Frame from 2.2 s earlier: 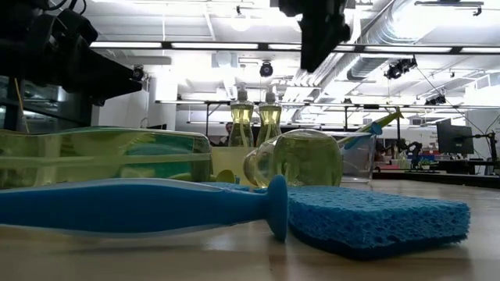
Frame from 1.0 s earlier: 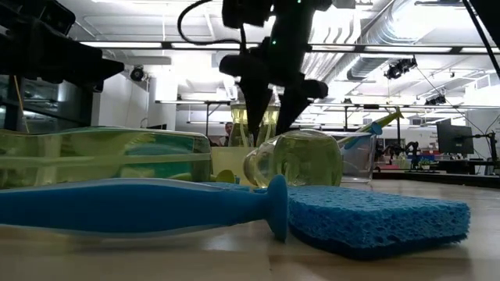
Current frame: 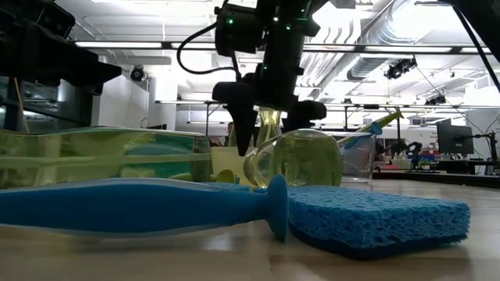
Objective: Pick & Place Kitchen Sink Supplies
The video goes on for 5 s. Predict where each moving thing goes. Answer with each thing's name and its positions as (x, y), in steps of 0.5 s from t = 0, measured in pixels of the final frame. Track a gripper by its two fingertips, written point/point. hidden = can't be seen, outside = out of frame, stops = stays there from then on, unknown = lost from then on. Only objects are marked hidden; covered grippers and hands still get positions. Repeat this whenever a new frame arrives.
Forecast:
yellow soap pump bottle: (295, 158) (296, 158) (297, 158) (303, 158) (299, 158) (285, 157) (291, 158) (291, 158) (291, 158) (293, 158) (313, 158)
blue sponge: (366, 219) (366, 219) (366, 219) (366, 220) (369, 222) (375, 228) (378, 229) (378, 229) (378, 229) (379, 229) (382, 230)
robot's left gripper: (117, 73)/(95, 61) (117, 73)/(94, 61) (117, 73)/(94, 61) (117, 74)/(94, 61) (117, 74)/(94, 61) (117, 75)/(94, 61) (117, 75)/(94, 61) (117, 80)/(94, 66) (116, 90)/(94, 76) stops
robot's right gripper: (244, 155)/(282, 158) (241, 177)/(279, 177) (246, 177)/(275, 178) (254, 178)/(277, 179) (264, 170)/(295, 171) (271, 163)/(306, 162) (283, 146)/(314, 144) (272, 118)/(313, 124) (270, 129)/(314, 134) (272, 153)/(315, 155) (267, 192)/(308, 195)

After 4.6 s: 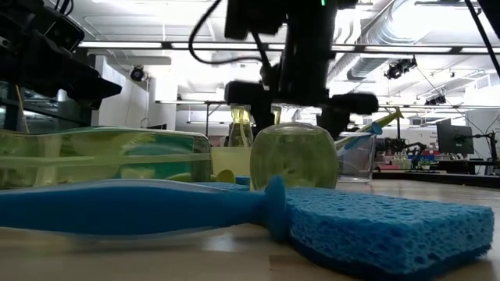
yellow soap pump bottle: (294, 158) (317, 158) (309, 145) (301, 131) (292, 118) (263, 96) (251, 89) (264, 103) (269, 115) (271, 123) (272, 130)
robot's left gripper: (116, 92)/(94, 78) (116, 93)/(94, 79) (117, 93)/(96, 79) (117, 94)/(96, 79) (117, 93)/(96, 79) (128, 86)/(114, 73) (133, 78)/(122, 68) (133, 78)/(123, 69) (134, 79)/(124, 69) (133, 79)/(124, 69) (133, 83)/(123, 74)
robot's right gripper: (271, 163)/(314, 165) (267, 193)/(306, 194) (273, 195)/(301, 194) (274, 179)/(292, 178) (234, 106)/(250, 109) (214, 70)/(228, 70) (212, 64)/(224, 65) (243, 68)/(254, 71) (256, 78)/(266, 81) (254, 92)/(263, 95) (255, 99)/(264, 101)

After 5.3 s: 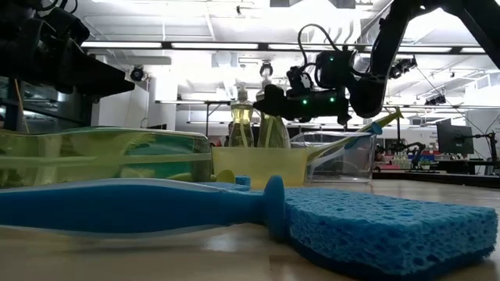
robot's right gripper: (255, 105)/(264, 107) (254, 111)/(266, 114) (254, 106)/(268, 110) (256, 103)/(270, 105) (260, 98)/(273, 101) (258, 101)/(274, 102) (265, 94)/(283, 92) (285, 81)/(302, 78) (286, 71)/(298, 71) (299, 64)/(300, 72) (263, 143)/(262, 129)

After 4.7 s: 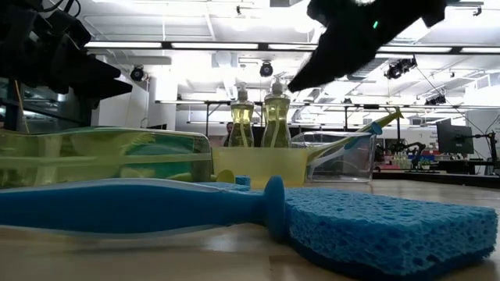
blue sponge: (228, 183) (228, 183) (228, 183) (228, 183) (228, 183) (228, 183) (228, 183) (230, 171) (223, 150) (211, 125) (199, 99)
robot's left gripper: (130, 85)/(118, 71) (129, 86)/(118, 72) (130, 86)/(119, 72) (130, 86)/(119, 72) (130, 87)/(119, 72) (130, 87)/(119, 73) (130, 87)/(119, 73) (130, 87)/(119, 73) (130, 87)/(121, 71) (136, 79)/(133, 60) (143, 67)/(142, 45)
robot's right gripper: (287, 89)/(288, 92) (256, 157)/(253, 138) (244, 177)/(243, 151) (240, 175)/(237, 152) (240, 176)/(236, 154) (231, 190)/(228, 167) (241, 199)/(239, 187) (242, 196)/(242, 193) (242, 185)/(242, 184) (223, 137)/(223, 137) (196, 95)/(196, 95)

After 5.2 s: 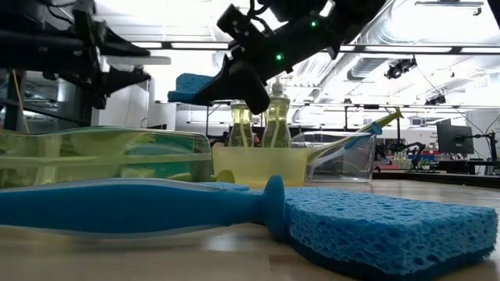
blue sponge: (195, 89) (198, 93) (204, 96) (200, 90) (194, 85) (195, 84) (196, 90) (181, 109) (168, 130) hidden hidden
robot's left gripper: (150, 75)/(151, 54) (181, 80)/(182, 59) (194, 86)/(198, 67) (194, 86)/(198, 67) (195, 84)/(198, 67) (196, 77)/(196, 76) (195, 79)/(195, 78) (173, 99)/(174, 98) (170, 118)/(170, 118) (189, 138)/(190, 138) (190, 144)/(194, 141)
robot's right gripper: (197, 96)/(197, 96) (197, 96)/(197, 96) (207, 104)/(207, 104) (210, 100)/(210, 100) (199, 91)/(199, 91) (199, 92)/(199, 91) (204, 102)/(211, 92) (221, 114)/(230, 103) (221, 114)/(230, 104) (222, 116)/(231, 105) (227, 122)/(235, 111)

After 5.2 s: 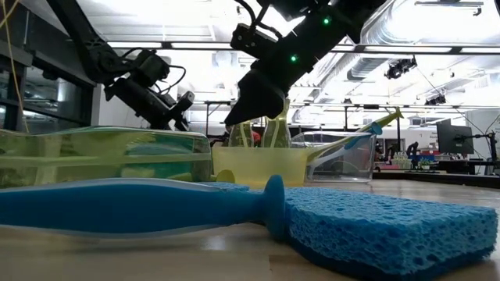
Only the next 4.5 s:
robot's left gripper: (189, 145)/(196, 139) (190, 129)/(199, 121) (192, 114)/(199, 105) (199, 96)/(205, 87) (175, 82)/(179, 70) (164, 67)/(164, 51) (149, 53)/(148, 37) (146, 51)/(145, 34) stops
robot's right gripper: (227, 122)/(235, 111) (229, 125)/(238, 114) (230, 125)/(238, 114) (232, 127)/(239, 115) (257, 142)/(259, 129) (331, 97)/(298, 115) (343, 119)/(295, 139) (346, 157)/(296, 173) (337, 178)/(293, 188) (330, 197)/(304, 203)

